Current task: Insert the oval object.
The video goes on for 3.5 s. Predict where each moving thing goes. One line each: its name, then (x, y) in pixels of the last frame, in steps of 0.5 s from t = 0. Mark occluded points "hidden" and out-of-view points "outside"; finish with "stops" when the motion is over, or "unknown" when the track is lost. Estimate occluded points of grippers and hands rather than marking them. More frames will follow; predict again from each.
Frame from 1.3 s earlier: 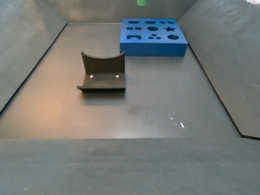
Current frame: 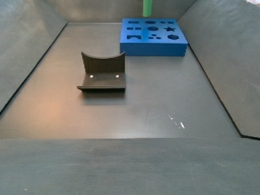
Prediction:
green oval peg: (147, 7) (148, 9) (148, 9) (150, 10) (152, 11) (152, 11) (152, 12) (153, 13)

